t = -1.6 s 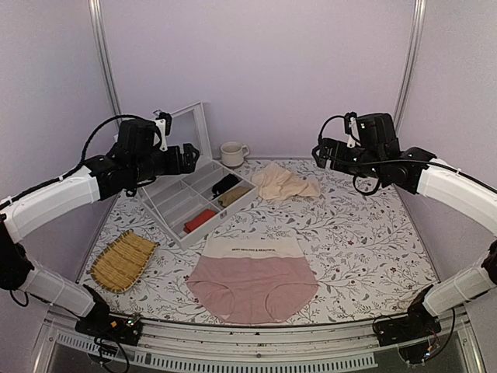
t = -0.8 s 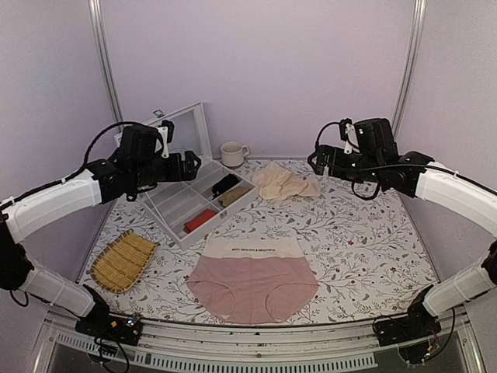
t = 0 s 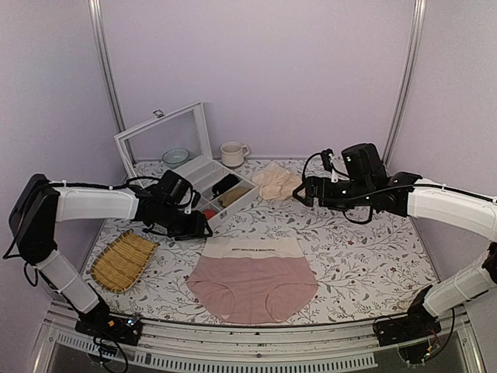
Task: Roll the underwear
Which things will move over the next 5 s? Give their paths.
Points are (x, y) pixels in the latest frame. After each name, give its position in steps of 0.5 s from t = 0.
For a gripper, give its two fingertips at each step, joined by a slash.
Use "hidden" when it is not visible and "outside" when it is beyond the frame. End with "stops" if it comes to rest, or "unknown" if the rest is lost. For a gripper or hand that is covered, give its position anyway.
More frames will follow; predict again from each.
pink underwear with cream waistband: (252, 280) (252, 280) (252, 280) (252, 280) (252, 280) (252, 280) (264, 269) (280, 255) (287, 248) stops
robot's left gripper: (198, 236)/(212, 235) (203, 245)/(217, 244) (207, 242)/(217, 242) (207, 242)/(214, 242) (206, 243)/(214, 243) (207, 243)/(212, 243) (218, 233)/(218, 233) (237, 233)/(237, 233) (235, 229)/(235, 229) (235, 229)/(235, 229) (229, 228)/(235, 227)
robot's right gripper: (293, 194)/(318, 199) (290, 200)/(311, 204) (286, 224)/(299, 227) (288, 232)/(299, 235) (289, 237)/(299, 240) (292, 238)/(296, 239) (300, 236)/(301, 236) (321, 218)/(322, 218) (312, 201)/(312, 201) (309, 217)/(318, 218) (306, 216)/(320, 217)

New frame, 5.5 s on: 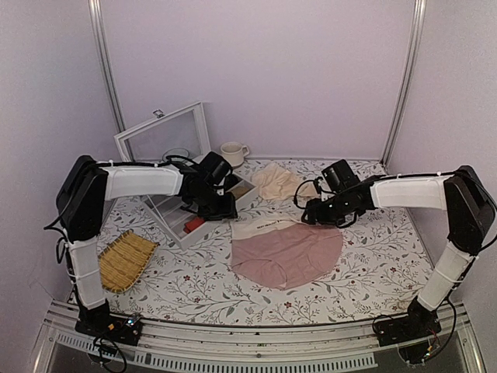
robot's left gripper: (222, 218)/(236, 216) (222, 213)/(236, 211) (222, 212)/(236, 210) (221, 215)/(236, 214) (220, 217)/(235, 215) (220, 217)/(235, 215) (220, 217)/(235, 215) (220, 214)/(234, 212) (226, 219)/(240, 216) (230, 232)/(242, 229) (233, 227)/(242, 225)
robot's right gripper: (302, 219)/(319, 220) (305, 216)/(324, 218) (303, 215)/(318, 217) (291, 234)/(305, 232) (292, 237)/(303, 236) (302, 238)/(302, 238) (309, 202)/(309, 202) (304, 194)/(323, 194) (291, 223)/(309, 221) (287, 222)/(305, 222) (284, 227)/(303, 226)

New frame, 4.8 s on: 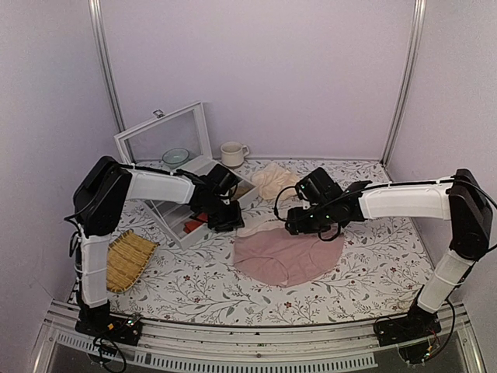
pink underwear with cream waistband: (289, 246) (289, 246) (289, 246) (289, 246) (286, 247) (281, 250) (275, 254) (277, 253) (283, 251) (287, 248) (289, 246)
robot's left gripper: (232, 228)/(243, 225) (236, 226)/(237, 226) (237, 225)/(237, 225) (235, 227)/(235, 227) (236, 227)/(236, 227) (235, 227)/(235, 227) (224, 229)/(224, 229) (228, 213)/(228, 213) (246, 205)/(246, 205) (263, 203)/(263, 203) (275, 204)/(275, 204)
robot's right gripper: (286, 226)/(304, 225) (273, 233)/(291, 231) (236, 241)/(250, 237) (228, 261)/(241, 256) (226, 265)/(238, 261) (232, 262)/(233, 262) (224, 264)/(225, 264) (232, 265)/(233, 265) (253, 251)/(254, 251) (275, 241)/(275, 241) (292, 240)/(293, 240)

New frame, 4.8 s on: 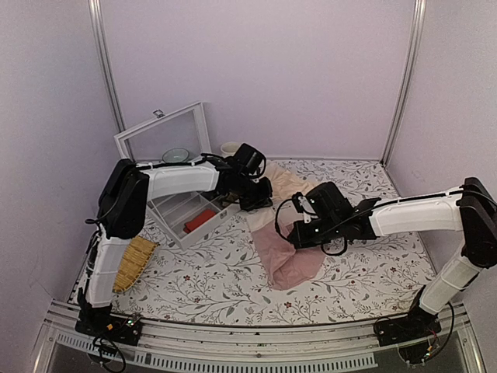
robot's left gripper: (271, 204)/(271, 204) (280, 206)/(280, 206) (286, 205)/(286, 205) (288, 204)/(288, 204) (289, 205)/(289, 205) (286, 207)/(293, 203) (281, 204)/(289, 199) (275, 212)/(281, 209) (273, 219)/(278, 216) (273, 220)/(277, 218) (268, 226)/(268, 226)
robot's right gripper: (288, 239)/(289, 239) (298, 239)/(298, 239) (308, 236)/(309, 236) (309, 234)/(310, 234) (310, 232)/(310, 232) (308, 234)/(315, 234) (309, 235)/(320, 235) (311, 229)/(315, 229) (296, 234)/(296, 234) (292, 246)/(292, 246) (282, 255)/(283, 255)

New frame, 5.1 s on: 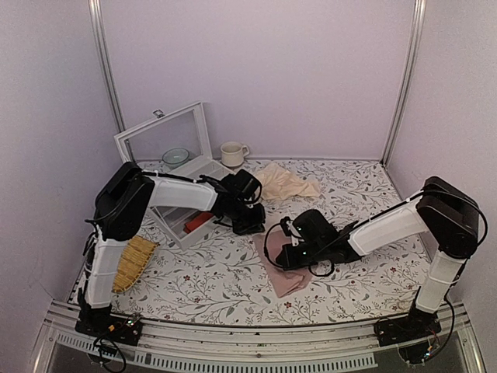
pink underwear with cream waistband: (283, 256) (282, 259) (281, 260) (281, 260) (281, 260) (281, 260) (281, 260) (281, 260) (281, 260) (278, 262) (274, 263)
robot's left gripper: (263, 230)/(263, 230) (252, 240)/(254, 239) (271, 213)/(276, 210) (271, 225)/(281, 220) (271, 222)/(282, 217) (270, 226)/(281, 221) stops
robot's right gripper: (277, 261)/(277, 261) (273, 269)/(276, 269) (287, 235)/(300, 235) (307, 227)/(320, 228) (304, 229)/(317, 230) (303, 239)/(316, 239) (303, 242)/(315, 243) (302, 247)/(310, 248) (305, 249)/(306, 249) (301, 251)/(302, 251) (300, 251)/(301, 251)

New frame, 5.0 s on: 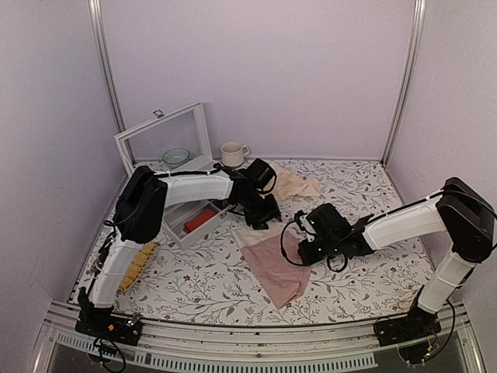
pink underwear with cream waistband: (274, 263) (273, 263) (272, 263) (272, 263) (272, 261) (268, 266) (261, 270) (258, 271) (255, 272) stops
robot's left gripper: (268, 226)/(280, 220) (267, 227)/(280, 220) (267, 227)/(279, 220) (270, 226)/(270, 226) (268, 217)/(268, 217) (254, 227)/(254, 227) (248, 228)/(248, 228) (244, 233)/(244, 233) (242, 233)/(242, 233) (241, 234)/(241, 234) (234, 232)/(245, 229)
robot's right gripper: (299, 252)/(300, 251) (291, 253)/(291, 253) (286, 258)/(287, 257) (287, 258)/(288, 257) (286, 253)/(286, 252) (270, 252)/(271, 252) (260, 264)/(261, 264) (251, 269)/(252, 269) (246, 272)/(247, 272) (239, 278)/(247, 273) (242, 283)/(253, 275)

